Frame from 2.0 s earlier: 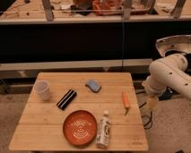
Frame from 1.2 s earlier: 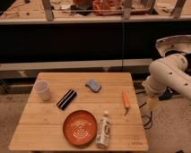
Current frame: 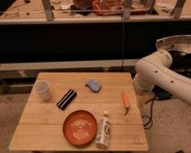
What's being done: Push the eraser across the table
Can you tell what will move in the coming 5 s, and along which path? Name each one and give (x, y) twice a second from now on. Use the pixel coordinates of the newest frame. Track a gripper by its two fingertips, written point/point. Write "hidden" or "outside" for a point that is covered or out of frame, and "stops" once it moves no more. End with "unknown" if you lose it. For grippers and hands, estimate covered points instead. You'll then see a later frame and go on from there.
robot's right gripper: (137, 106)/(131, 85) (129, 102)/(122, 82) (119, 97)/(112, 77) (110, 94)/(102, 75) (103, 92)/(94, 73) (97, 91)/(88, 72) (91, 91)/(81, 73) (88, 91)/(78, 73) (86, 90)/(75, 73) (85, 90)/(74, 73) (84, 90)/(73, 73)

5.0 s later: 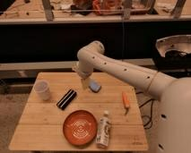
robot's right gripper: (84, 90)/(73, 73) (83, 90)/(73, 73) (83, 90)/(73, 74) (83, 90)/(72, 74) (83, 91)/(72, 75) (83, 91)/(72, 75) (83, 92)/(72, 76) (82, 93)/(72, 77) (82, 93)/(71, 78) (81, 94)/(71, 79) (81, 95)/(70, 79)

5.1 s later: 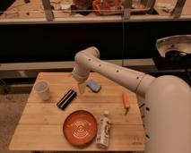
robot's right gripper: (80, 95)/(69, 80) (80, 95)/(69, 81) (79, 96)/(69, 81) (79, 97)/(68, 82) (78, 98)/(67, 83) (77, 97)/(68, 85) (73, 95)/(70, 90) (73, 95)/(72, 94) stops

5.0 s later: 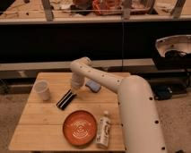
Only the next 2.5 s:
black eraser with white stripes: (67, 99) (66, 100) (64, 101) stops
robot's right gripper: (73, 96)/(72, 95) (72, 96)/(72, 95) (71, 97)/(70, 96) (70, 97)/(70, 96) stops

